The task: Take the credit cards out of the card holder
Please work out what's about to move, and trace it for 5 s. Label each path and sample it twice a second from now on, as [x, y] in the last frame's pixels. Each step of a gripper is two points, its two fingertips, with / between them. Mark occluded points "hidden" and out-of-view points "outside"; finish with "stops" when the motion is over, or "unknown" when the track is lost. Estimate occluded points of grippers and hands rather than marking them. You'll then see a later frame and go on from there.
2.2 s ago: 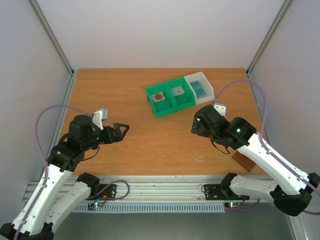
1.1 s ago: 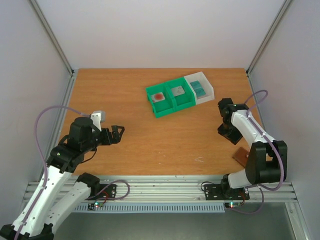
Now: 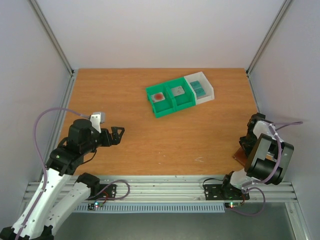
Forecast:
brown leather card holder: [245, 159] [244, 158] [234, 152] [210, 143] [201, 145] [200, 145] [198, 145] [193, 146] [188, 147] [183, 149] [180, 153]
robot's left gripper: [106, 130]/[123, 130] [106, 131]/[123, 130] [107, 130]/[123, 130] [106, 130]/[123, 130] [107, 130]/[123, 130] [108, 131]/[124, 131] [107, 131]/[123, 131] [110, 132]/[126, 132] [124, 141]/[136, 139] [128, 144]/[139, 142] [128, 146]/[138, 144]
robot's right gripper: [243, 151]/[251, 159] [241, 150]/[248, 156] [230, 143]/[237, 149] [205, 135]/[213, 140] [202, 140]/[210, 143] [202, 141]/[212, 143] [198, 144]/[207, 145] [183, 153]/[191, 152] [185, 140]/[194, 138] [183, 147]/[191, 145] [179, 152]/[185, 150]

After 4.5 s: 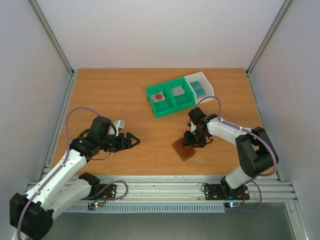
brown leather card holder: [183, 149] [180, 153] [176, 155] [173, 157] [172, 157] [172, 157] [173, 157] [169, 155] [158, 157] [157, 156] [159, 155]
robot's left gripper: [128, 144]/[139, 142] [128, 146]/[138, 144] [129, 147]/[139, 145] [131, 148]/[139, 145] [131, 149]/[139, 146] [130, 149]/[138, 146] [130, 150]/[139, 146] [130, 149]/[139, 146] [132, 154]/[141, 149] [132, 153]/[140, 148] [135, 153]/[142, 149]
robot's right gripper: [183, 147]/[191, 145] [179, 152]/[185, 150] [180, 153]/[186, 150] [173, 160]/[179, 155] [172, 154]/[178, 149] [174, 153]/[177, 151] [178, 149]/[178, 149] [173, 144]/[173, 144] [158, 147]/[158, 147] [160, 141]/[160, 141] [178, 142]/[178, 142]

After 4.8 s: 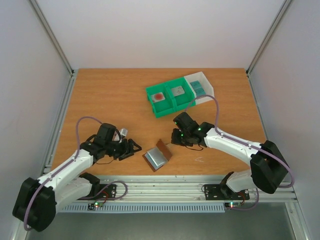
brown leather card holder: [158, 155] [163, 154] [162, 154] [160, 154] [163, 154] [167, 154] [171, 155] stops
robot's left gripper: [133, 153]/[141, 149] [137, 152]/[143, 148] [140, 153]/[145, 148] [141, 151]/[145, 147] [141, 150]/[145, 146] [145, 155]/[150, 151] [152, 152]/[156, 149] [152, 152]/[156, 149] [153, 152]/[157, 149] [158, 153]/[161, 151] [161, 151]/[161, 151]
robot's right gripper: [174, 140]/[174, 140] [183, 148]/[183, 148] [180, 146]/[185, 145] [158, 146]/[163, 144] [162, 151]/[167, 149] [167, 156]/[170, 155] [171, 156]/[174, 155] [176, 154]/[178, 153] [183, 158]/[184, 157] stops

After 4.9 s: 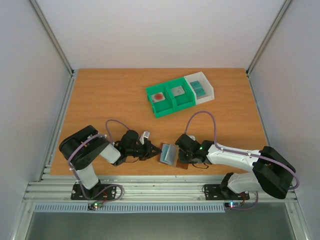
brown leather card holder: [173, 157] [170, 156] [163, 153] [163, 153] [162, 153] [161, 153] [160, 153] stops
teal credit card: [166, 154] [162, 154] [157, 152] [157, 153] [156, 153] [156, 153] [154, 153] stops
robot's left gripper: [161, 151]/[161, 151] [157, 151]/[157, 151] [150, 149]/[150, 149] [149, 150]/[149, 150] [148, 151]/[148, 151] [148, 151]/[148, 151] [145, 152]/[146, 151] [137, 153]/[141, 151] [146, 153]/[148, 153] [145, 156]/[147, 156] [146, 156]/[147, 155]
robot's right gripper: [183, 157]/[184, 157] [166, 149]/[176, 145] [161, 150]/[171, 147] [175, 157]/[182, 154] [167, 149]/[171, 148] [156, 151]/[159, 150] [164, 155]/[167, 154] [161, 154]/[164, 153] [158, 154]/[161, 153] stops

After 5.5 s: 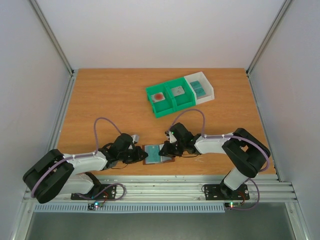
teal credit card: [154, 154] [154, 153] [155, 153] [156, 153] [157, 152] [159, 151] [162, 151] [160, 151] [159, 150] [159, 147] [158, 142]
robot's left gripper: [146, 156]/[147, 155] [145, 155]/[147, 155] [145, 155]/[147, 154] [145, 154]/[147, 154] [145, 154]/[147, 154] [145, 154]/[147, 154] [142, 156]/[146, 154] [144, 148]/[151, 148] [151, 151]/[154, 151] [155, 151]/[155, 151] [153, 140]/[153, 140]
robot's right gripper: [159, 154]/[159, 154] [160, 154]/[161, 154] [159, 154]/[159, 154] [161, 153]/[161, 153] [159, 153]/[160, 153] [164, 150]/[164, 150] [167, 151]/[167, 151] [164, 149]/[164, 149] [164, 152]/[164, 152] [164, 151]/[165, 149] [161, 142]/[166, 140]

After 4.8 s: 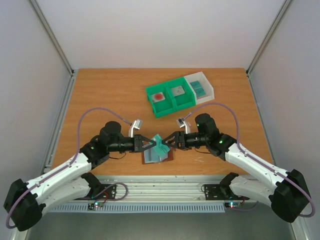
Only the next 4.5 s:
teal credit card: [159, 145] [156, 138] [156, 143] [157, 152] [157, 150] [155, 136] [153, 124] [151, 121] [154, 119] [163, 114]
robot's left gripper: [155, 143]/[155, 143] [151, 135]/[151, 135] [147, 141]/[150, 141] [148, 149]/[149, 149] [150, 148]/[150, 148] [146, 133]/[146, 133] [145, 125]/[145, 125] [143, 122]/[143, 122] [142, 122]/[143, 121] [135, 130]/[145, 126]
robot's right gripper: [163, 145]/[167, 142] [159, 138]/[161, 137] [161, 142]/[161, 142] [162, 152]/[162, 152] [162, 151]/[164, 146] [160, 137]/[164, 135] [157, 125]/[158, 125] [154, 123]/[155, 124] [155, 124]/[155, 124] [167, 118]/[167, 118]

